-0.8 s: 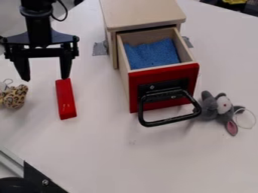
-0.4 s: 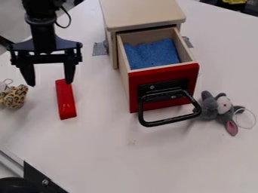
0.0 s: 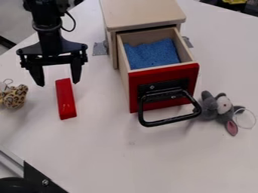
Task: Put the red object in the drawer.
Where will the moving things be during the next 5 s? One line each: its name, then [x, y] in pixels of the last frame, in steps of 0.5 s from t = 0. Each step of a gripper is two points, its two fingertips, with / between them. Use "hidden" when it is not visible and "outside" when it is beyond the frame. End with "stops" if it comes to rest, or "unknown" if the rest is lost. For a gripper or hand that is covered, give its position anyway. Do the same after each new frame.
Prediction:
red rectangular block: [66, 99] [66, 99] [66, 99] [65, 99] [62, 100] [60, 100] [59, 85] [75, 43] [116, 25] [132, 29] [148, 34]
black robot gripper: [42, 86]/[75, 83] [47, 91]/[78, 88] [46, 95]/[76, 92] [45, 101]/[75, 97] [42, 101]/[72, 95] [43, 100]/[67, 94] [44, 85]/[66, 79] [60, 44]/[82, 38] [102, 25]/[124, 21] [122, 28]/[143, 26] [141, 31]/[162, 32]

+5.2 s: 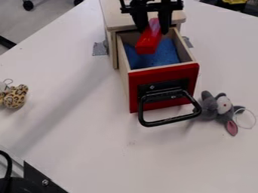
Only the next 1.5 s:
red rectangular block: [149, 37] [150, 42] [151, 45] [154, 55]
black robot gripper: [142, 33]/[164, 34] [145, 37]/[166, 39] [141, 34]/[164, 36] [128, 27]/[157, 28]

